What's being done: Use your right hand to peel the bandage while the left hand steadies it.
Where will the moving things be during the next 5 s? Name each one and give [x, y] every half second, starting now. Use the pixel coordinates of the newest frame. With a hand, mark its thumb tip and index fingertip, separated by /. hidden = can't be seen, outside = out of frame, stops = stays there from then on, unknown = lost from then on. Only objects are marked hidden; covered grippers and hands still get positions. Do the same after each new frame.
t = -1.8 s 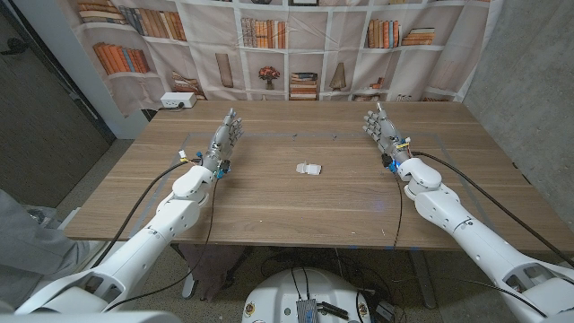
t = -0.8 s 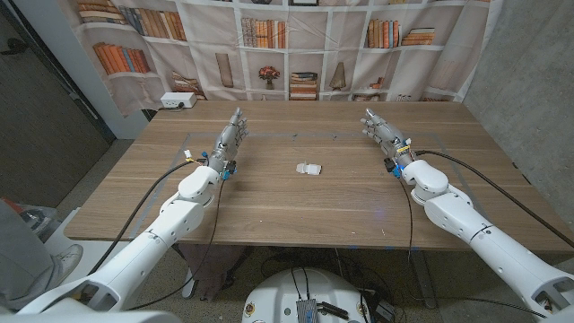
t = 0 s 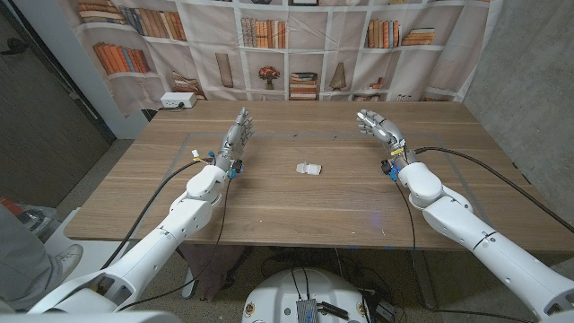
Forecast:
right robot hand: [361, 110]/[357, 114] [354, 116]/[353, 119] [349, 120]/[351, 125] [344, 124]/[348, 129] [340, 127]/[343, 132] [335, 130]/[337, 134] [330, 134]/[334, 137] [327, 136]/[330, 139] [323, 140]/[327, 143] [319, 145]/[329, 147] [316, 148]/[328, 149]

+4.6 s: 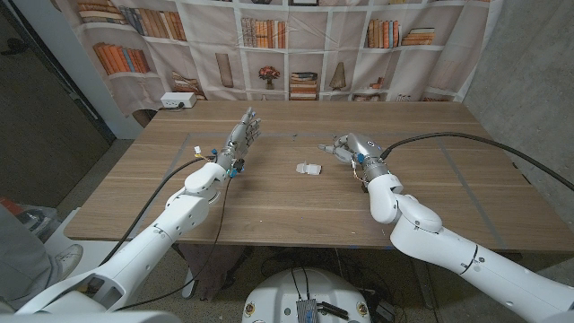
right robot hand: [318, 146]/[329, 147] [316, 149]/[328, 150] [313, 152]/[327, 152] [311, 154]/[325, 155] [309, 157]/[323, 158] [308, 159]/[322, 160] [307, 161]/[321, 163] [306, 163]/[321, 165] [308, 165]/[320, 167] [310, 166]/[320, 169] [313, 168]/[319, 170]

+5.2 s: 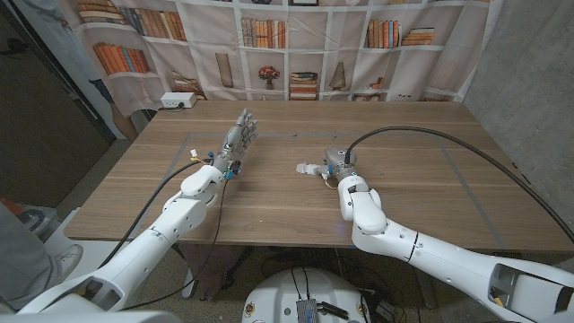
white bandage: [309, 169] [306, 169] [307, 172] [308, 174] [310, 175] [317, 169] [324, 162] [331, 153] [339, 130] [340, 119] [339, 111]
white bandage backing: [307, 169] [303, 169] [304, 173] [306, 176] [308, 178] [315, 172] [322, 166] [329, 156] [337, 133] [338, 121] [336, 113]
left robot hand: [245, 109]/[251, 114] [244, 109]/[249, 114] [244, 109]/[249, 115] [244, 110]/[249, 115] [244, 110]/[250, 116] [246, 110]/[252, 116] [248, 110]/[255, 116] [250, 110]/[258, 115] [254, 108]/[263, 113] [260, 103]/[269, 108] [267, 101]/[275, 105]
right robot hand: [315, 169]/[319, 170] [314, 170]/[317, 168] [314, 170]/[317, 167] [315, 170]/[317, 167] [316, 169]/[318, 165] [322, 162]/[324, 158] [329, 155]/[331, 151] [336, 146]/[338, 141] [346, 124]/[347, 120] [348, 114]/[350, 109] [347, 107]/[350, 102]

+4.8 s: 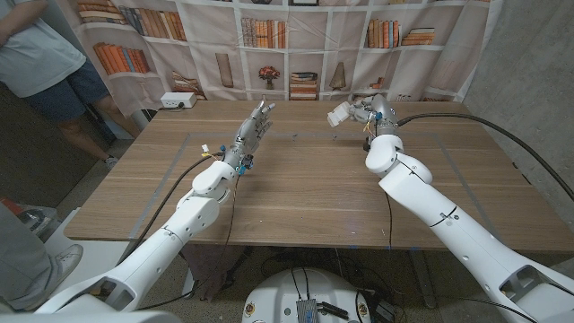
white bandage: [340, 114] [337, 108] [334, 105] [331, 104] [326, 102] [323, 102] [320, 103] [319, 104] [319, 105] stops
white bandage backing: [337, 116] [335, 109] [332, 107] [328, 105] [323, 104] [320, 104] [317, 105] [316, 105] [316, 107] stops
left robot hand: [264, 100]/[274, 105] [271, 103]/[278, 104] [283, 107]/[284, 102] [292, 109]/[288, 100] [296, 110]/[291, 103] [300, 111]/[296, 107] [305, 112]/[301, 107] [305, 112]/[302, 108] [305, 113]/[303, 110] stops
right robot hand: [348, 109]/[351, 104] [345, 104]/[349, 99] [343, 102]/[346, 97] [340, 101]/[343, 95] [337, 100]/[339, 94] [334, 99]/[336, 94] [332, 100]/[333, 94] [330, 101]/[332, 95] [331, 102]/[332, 96] stops

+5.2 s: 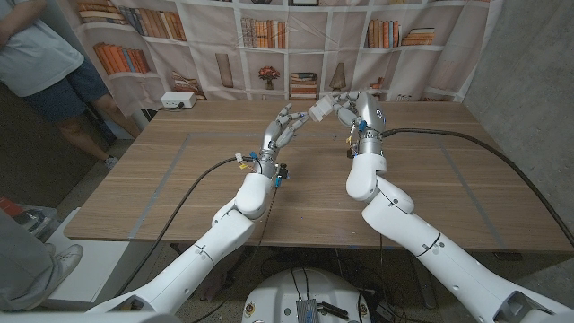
left robot hand: [309, 117]/[306, 113] [312, 116]/[307, 115] [313, 117]/[307, 115] [316, 117]/[310, 115] [319, 117]/[314, 115] [322, 117]/[316, 115] [324, 117]/[317, 114] stops

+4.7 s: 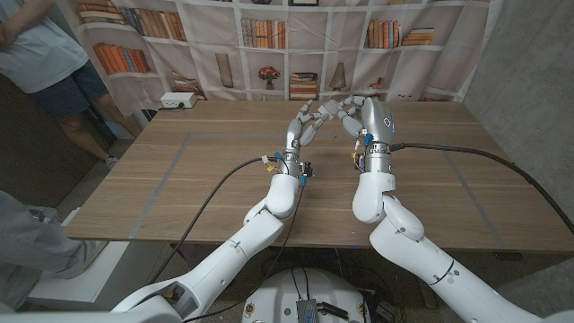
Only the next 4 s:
white bandage: [329, 109] [330, 109] [330, 109] [331, 109] [333, 109] [335, 108] [338, 108] [342, 107] [345, 107]
white bandage backing: [326, 111] [326, 111] [326, 111] [325, 112] [323, 114] [320, 115] [317, 117] [316, 118] [310, 117]
left robot hand: [326, 116]/[321, 115] [326, 116]/[321, 115] [326, 116]/[322, 115] [324, 117]/[320, 116] [321, 118]/[317, 117] [317, 119]/[315, 117] [317, 120]/[313, 118] [313, 120]/[309, 118] [307, 123]/[304, 121]
right robot hand: [338, 110]/[340, 103] [339, 110]/[340, 103] [340, 110]/[341, 103] [341, 110]/[342, 103] [342, 109]/[343, 102] [344, 109]/[347, 102] [348, 110]/[351, 102] [352, 109]/[354, 101] [355, 109]/[358, 101]

